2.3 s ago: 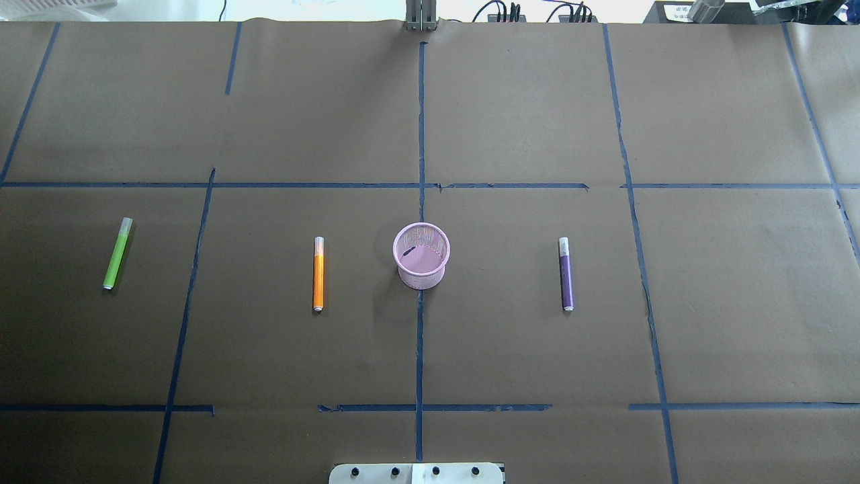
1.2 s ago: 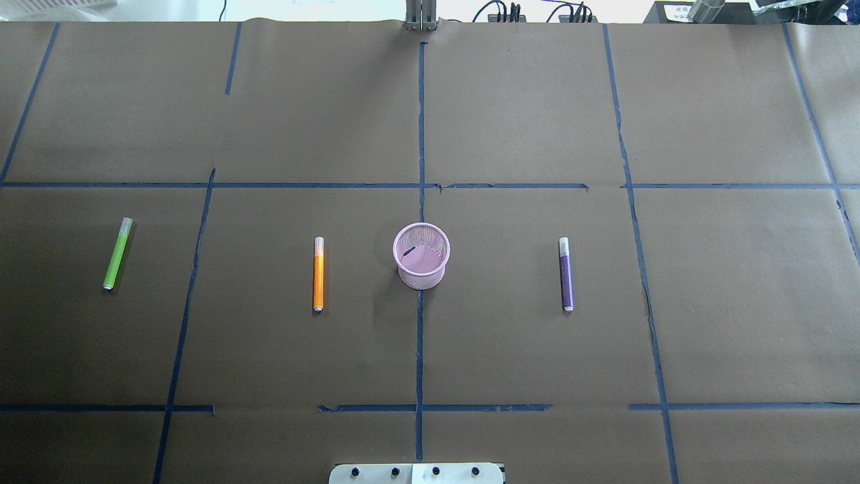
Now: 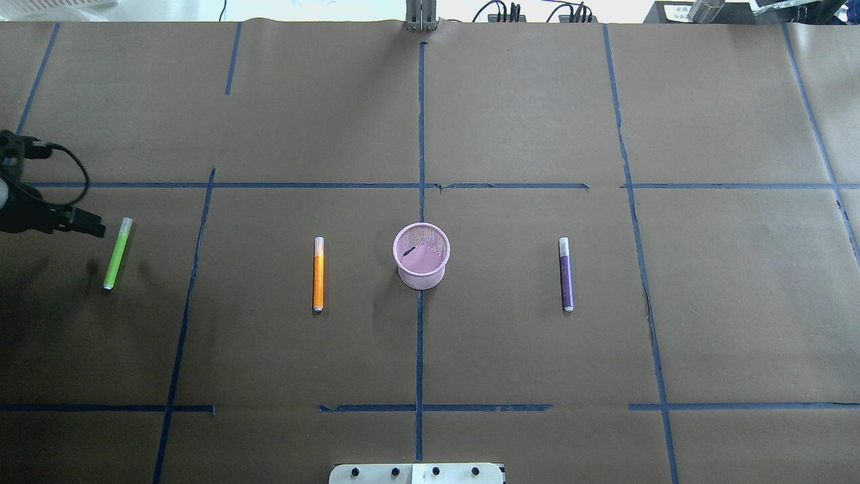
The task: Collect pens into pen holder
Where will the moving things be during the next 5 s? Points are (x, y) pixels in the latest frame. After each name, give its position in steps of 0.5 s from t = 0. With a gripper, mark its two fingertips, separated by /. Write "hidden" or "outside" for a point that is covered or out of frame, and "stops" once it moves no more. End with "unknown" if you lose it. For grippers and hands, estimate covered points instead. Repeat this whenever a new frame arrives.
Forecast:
green highlighter pen: (118, 254) (118, 254) (118, 254) (121, 251) (164, 199) (228, 159) (319, 160) (360, 182) (401, 204) (430, 224) (428, 241)
robot's left gripper: (51, 226)/(99, 230) (88, 241)/(132, 245) (108, 244)/(135, 246) (122, 240)/(130, 241) (145, 197)/(154, 198) (228, 136)/(237, 138) (338, 152)/(347, 154) (414, 175)/(423, 178) (421, 194)/(430, 197) (418, 201)/(446, 210) (405, 203)/(456, 221)

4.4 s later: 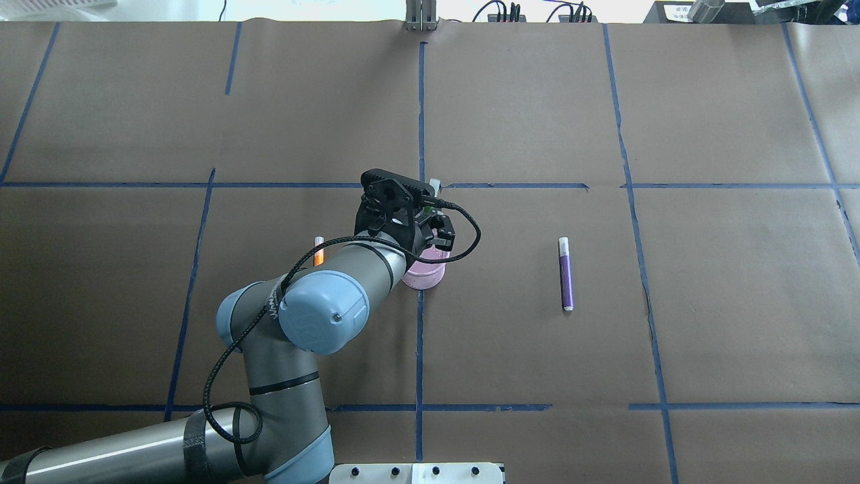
green highlighter pen: (430, 219) (428, 236) (427, 247) stops
yellow highlighter pen: hidden hidden hidden hidden hidden hidden hidden hidden hidden (838, 144) (757, 109)
robot's left gripper: (422, 202)/(439, 208) (411, 201)/(458, 217) (365, 204)/(416, 220) (277, 202)/(331, 215) (253, 196)/(307, 212) (252, 195)/(307, 212) (253, 195)/(307, 212) (253, 195)/(308, 212) (252, 196)/(307, 213) (245, 201)/(299, 218) (235, 206)/(289, 221)
robot's right gripper: outside outside outside outside outside outside outside outside outside (838, 144)/(847, 143) (750, 100)/(758, 102)

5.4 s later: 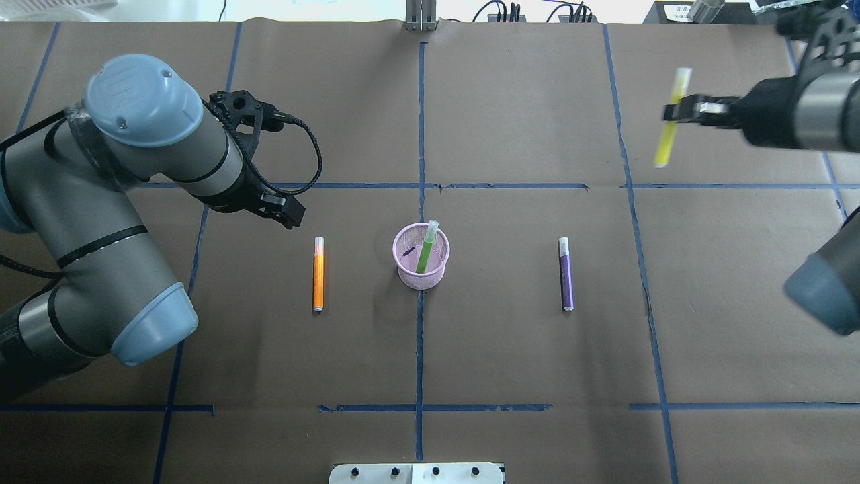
green highlighter pen: (427, 247) (427, 247) (427, 247) (427, 247) (425, 247) (410, 247) stops
yellow highlighter pen: (672, 117) (560, 146) (477, 181) (448, 215) (437, 226) (418, 245) stops
robot's left gripper: (236, 207)/(289, 223) (237, 207)/(290, 222) (238, 206)/(292, 220) (239, 205)/(293, 220) (239, 205)/(293, 220) (239, 205)/(293, 220) (247, 211)/(301, 221) (274, 229)/(324, 232) (294, 247)/(331, 248) (301, 252)/(329, 253) (310, 259)/(325, 259)
robot's right gripper: (663, 114)/(672, 115) (546, 146)/(556, 147) (472, 177)/(482, 178) (444, 208)/(454, 209) (434, 222)/(444, 223) (415, 224)/(451, 227) (435, 202)/(490, 209) (510, 177)/(567, 178) (542, 172)/(598, 170) stops

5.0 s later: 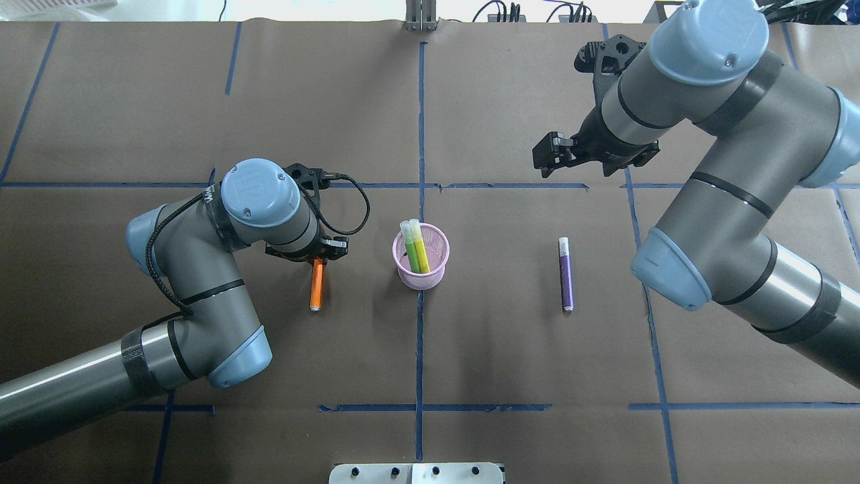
orange highlighter pen: (317, 273) (326, 248) (369, 187) (424, 196) (428, 214) (432, 232) (434, 245) stops
robot's left gripper: (311, 259)/(324, 259) (324, 233)/(333, 233) (369, 168)/(379, 168) (420, 176)/(430, 178) (433, 195)/(443, 198) (429, 201)/(440, 204) (416, 207)/(462, 224) (384, 207)/(434, 225) (284, 189)/(333, 198) (223, 191)/(274, 198) (218, 192)/(269, 199)
robot's right gripper: (545, 172)/(601, 171) (547, 173)/(603, 172) (549, 175)/(605, 173) (553, 177)/(609, 176) (557, 179)/(613, 178) (558, 180)/(614, 179) (559, 180)/(615, 179) (569, 186)/(622, 186) (557, 210)/(608, 211) (545, 246)/(588, 247) (556, 256)/(585, 258)

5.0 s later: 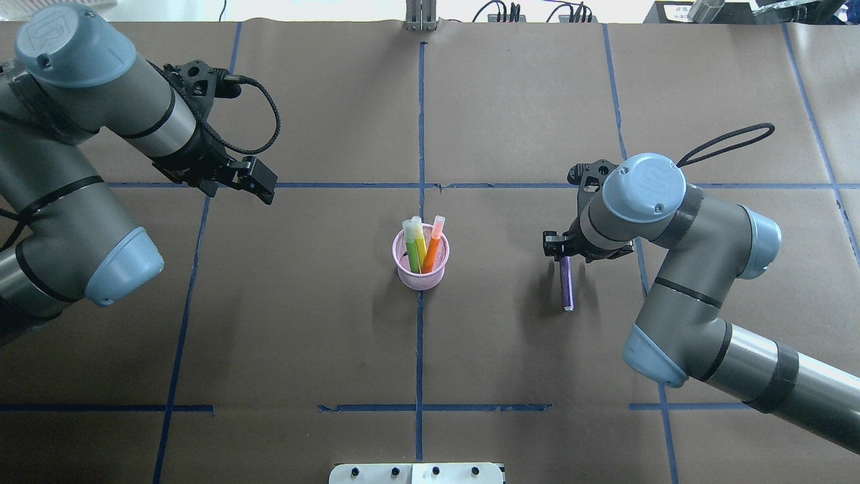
purple highlighter pen: (566, 274) (566, 274) (566, 274) (556, 266) (527, 239) (498, 212) (470, 197) (447, 210) hidden hidden hidden
robot's right gripper: (556, 257)/(585, 258) (556, 261)/(582, 262) (556, 268)/(575, 268) (558, 271)/(570, 271) (547, 251)/(556, 251) (512, 187)/(522, 187) (453, 199)/(464, 198) (437, 208)/(449, 208) (428, 219)/(439, 219) (414, 219)/(443, 224) (404, 205)/(458, 216)

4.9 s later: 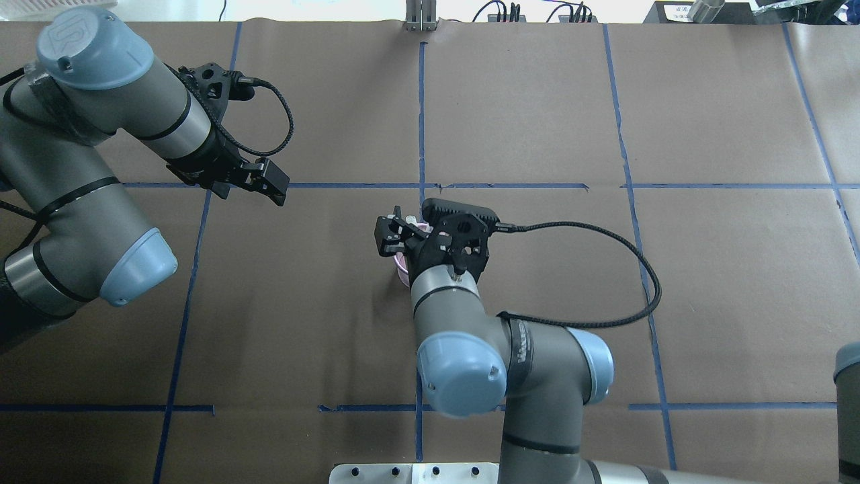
robot's left gripper: (230, 194)/(281, 201) (231, 192)/(283, 199) (224, 188)/(276, 194) (135, 153)/(191, 160) outside/(48, 141) outside outside outside stops
robot's right gripper: (402, 211)/(454, 220) (429, 197)/(484, 207) (497, 184)/(555, 188) (577, 164)/(634, 162) (734, 155)/(788, 142) outside outside outside stops

